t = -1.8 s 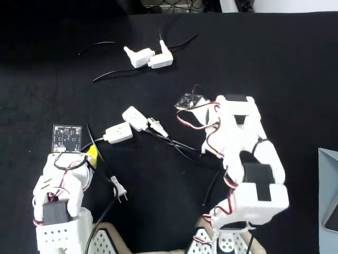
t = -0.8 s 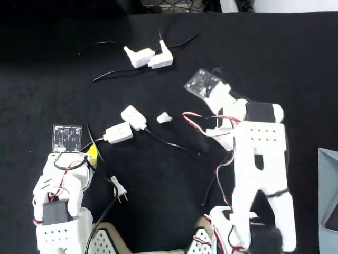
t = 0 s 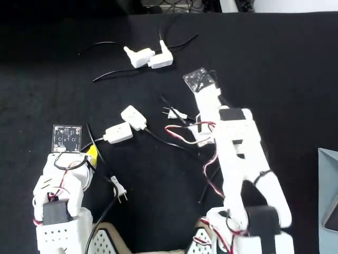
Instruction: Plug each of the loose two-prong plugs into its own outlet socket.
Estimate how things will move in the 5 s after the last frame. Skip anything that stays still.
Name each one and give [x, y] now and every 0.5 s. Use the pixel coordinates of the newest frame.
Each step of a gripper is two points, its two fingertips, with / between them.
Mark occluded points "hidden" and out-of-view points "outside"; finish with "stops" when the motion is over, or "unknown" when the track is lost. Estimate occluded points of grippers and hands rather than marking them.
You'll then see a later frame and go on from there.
white two-prong plug with black cord: [200, 134] [199, 139] [189, 146] [189, 146] hidden hidden [188, 145] [192, 137] [176, 130] [146, 138] [124, 151]
left gripper: [89, 147]/[93, 145] [89, 147]/[93, 145] [89, 147]/[93, 145] [89, 147]/[93, 145] [89, 147]/[93, 145] [89, 147]/[93, 145] [89, 147]/[93, 145] [89, 147]/[93, 145] [87, 135]/[92, 133] [88, 122]/[100, 121] [92, 117]/[115, 119]
right gripper: [198, 138]/[203, 132] [197, 142]/[203, 135] [189, 149]/[199, 139] [189, 150]/[201, 138] [185, 150]/[197, 139] [185, 149]/[194, 141] [185, 148]/[192, 142] [190, 138]/[196, 134] [173, 133]/[179, 129] [142, 142]/[149, 137] [120, 156]/[127, 150]

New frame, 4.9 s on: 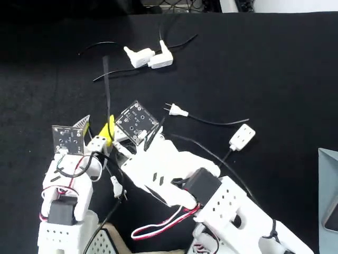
white two-prong plug with black cord: [123, 150] [127, 157] [146, 142] [165, 127] [177, 118] [177, 119] [177, 119] [177, 120] [177, 120] [177, 120] [168, 124]
white outlet socket with black cord: [118, 133] [118, 133] [118, 133] [118, 133] [118, 133] hidden hidden [115, 138] [112, 137] hidden hidden
left gripper: [89, 115]/[112, 115] [102, 122]/[126, 136] [107, 126]/[127, 139] [112, 130]/[127, 142] [114, 130]/[126, 143] [111, 126]/[122, 138] [115, 136]/[125, 149] [109, 134]/[120, 145] [106, 132]/[117, 141] [112, 133]/[122, 141] [111, 135]/[117, 141]
right gripper: [119, 155]/[126, 149] [124, 160]/[130, 155] [142, 145]/[150, 140] [161, 129]/[170, 126] [172, 121]/[182, 117] [172, 122]/[182, 118] [172, 122]/[182, 119] [172, 123]/[182, 119] [172, 123]/[182, 120] [172, 123]/[182, 120] [164, 127]/[173, 123]

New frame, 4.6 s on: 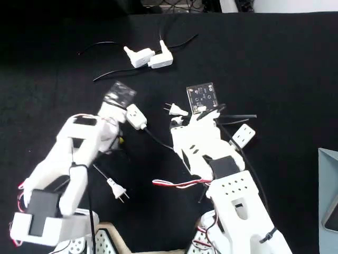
white two-prong plug with black cord: [177, 120] [166, 125] [155, 130] [142, 134] [129, 138] [129, 139] [130, 140] [146, 105] [161, 69] hidden [175, 86]
white outlet socket with black cord: hidden hidden [126, 151] [125, 151] [125, 151] [126, 151] [126, 151] [138, 113] [157, 77] [168, 82] [166, 89]
left gripper: [114, 133]/[123, 141] [110, 136]/[115, 141] [106, 138]/[108, 141] [97, 139]/[100, 141] [89, 140]/[91, 142] stops
right gripper: [172, 123]/[182, 120] [162, 128]/[171, 124] [151, 134]/[160, 128] [138, 138]/[147, 132] [126, 142]/[134, 136] [125, 143]/[133, 137] [127, 144]/[134, 138] [143, 109]/[151, 104] [167, 76]/[174, 71] [183, 85]/[191, 79] [184, 95]/[195, 89]

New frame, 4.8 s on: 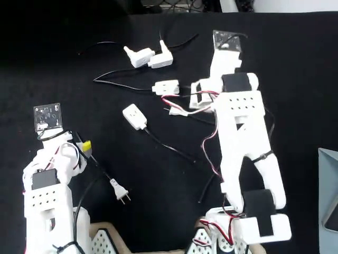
white two-prong plug with black cord: [177, 111] hidden hidden [177, 112] [177, 112] [177, 112] [177, 107] [177, 107] [176, 107] [175, 121] [174, 135]
white two-prong plug with black cord: [175, 86] hidden hidden [183, 97] [183, 97] [183, 97] hidden hidden hidden hidden hidden
white outlet socket with black cord: [166, 88] [166, 91] [166, 95] [170, 93] [172, 92] [172, 91] [172, 91] [172, 90] stops
right gripper: [189, 92]/[200, 87] [177, 98]/[189, 93] [166, 105]/[178, 99] [179, 101]/[192, 100] [180, 104]/[191, 105] [172, 111]/[184, 111] [174, 105]/[185, 106] [178, 103]/[189, 105] [183, 102]/[192, 105] [181, 114]/[192, 116] [179, 125]/[191, 126]

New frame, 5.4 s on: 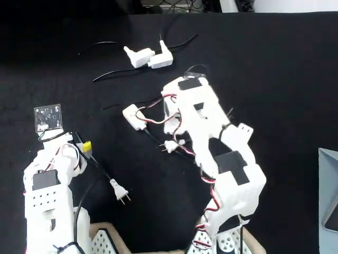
white two-prong plug with black cord: [173, 146] [173, 146] [173, 146] [173, 146] [173, 146] [173, 151] [187, 142] [196, 151] [199, 154] stops
right gripper: [177, 134]/[191, 134] [179, 132]/[193, 131] [181, 130]/[195, 128] [177, 138]/[192, 136] [175, 141]/[190, 140] [176, 141]/[186, 141] [185, 132]/[192, 131] [192, 137]/[200, 132] [194, 142]/[205, 138] [196, 147]/[209, 145] [194, 151]/[206, 149]

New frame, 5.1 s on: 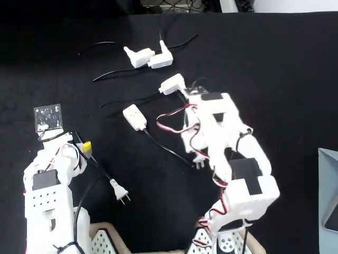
white two-prong plug with black cord: [199, 156] [194, 159] [194, 157] [184, 146] [160, 138] [144, 147] [152, 145] [169, 133] [191, 122] stops
white outlet socket with black cord: [135, 117] [135, 117] [135, 117] [135, 117] [135, 117] [135, 117] [135, 117] [135, 117] [135, 117] [135, 117] [128, 121]
left gripper: [88, 141]/[90, 143] [88, 141]/[90, 143] [88, 141]/[90, 143] [90, 136]/[93, 137] [101, 125]/[105, 125] [118, 122]/[127, 123] [112, 122]/[133, 127] [103, 114]/[122, 116] [129, 106]/[139, 111] [122, 123]/[149, 107] [123, 121]/[140, 123]
right gripper: [193, 152]/[205, 149] [191, 155]/[199, 153] [190, 153]/[198, 151] [180, 146]/[187, 144] [157, 144]/[164, 140] [141, 152]/[148, 147] [148, 149]/[156, 144] [164, 136]/[174, 132] [186, 124]/[196, 121] stops

